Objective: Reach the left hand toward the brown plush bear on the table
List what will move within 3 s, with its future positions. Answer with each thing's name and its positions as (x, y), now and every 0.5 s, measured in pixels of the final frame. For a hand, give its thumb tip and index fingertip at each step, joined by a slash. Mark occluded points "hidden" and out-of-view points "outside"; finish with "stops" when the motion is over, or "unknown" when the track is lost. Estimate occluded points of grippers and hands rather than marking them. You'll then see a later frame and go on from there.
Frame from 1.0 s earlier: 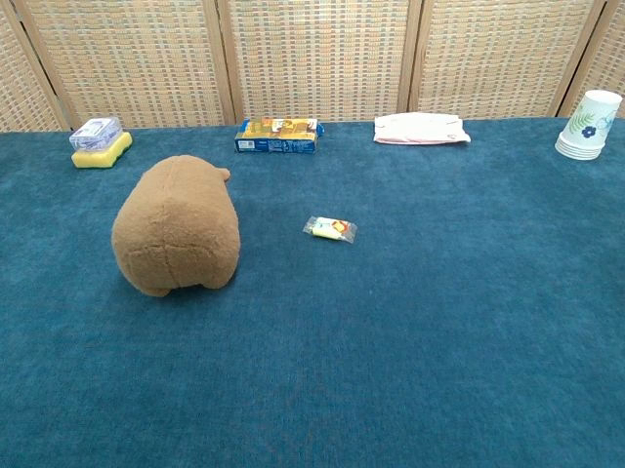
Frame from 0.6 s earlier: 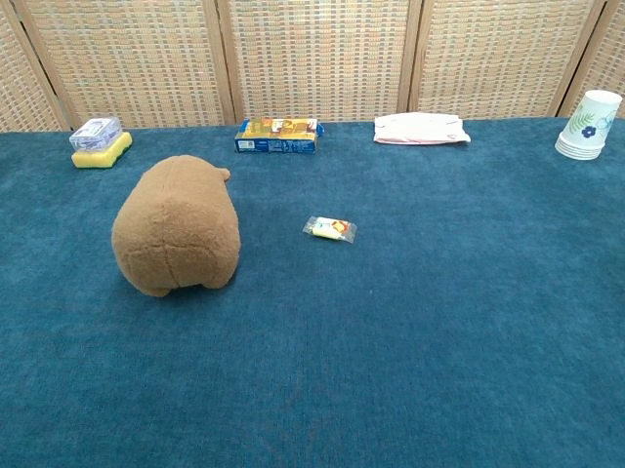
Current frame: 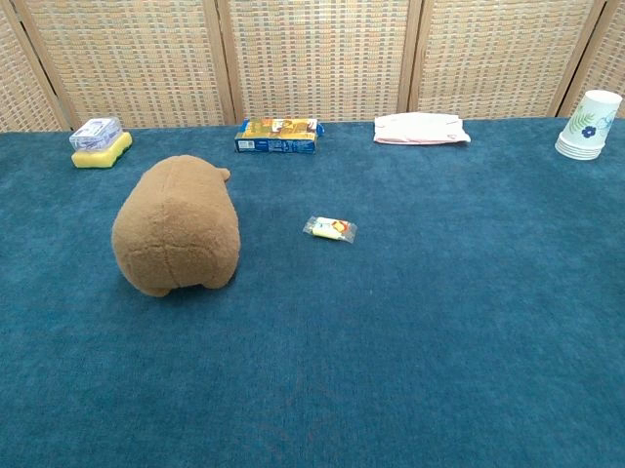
black five-fingered robot hand: outside outside (24, 168)/(47, 149) (44, 148)/(79, 144) (62, 165)/(98, 160) (94, 178)/(117, 171) (117, 182)/(132, 175)

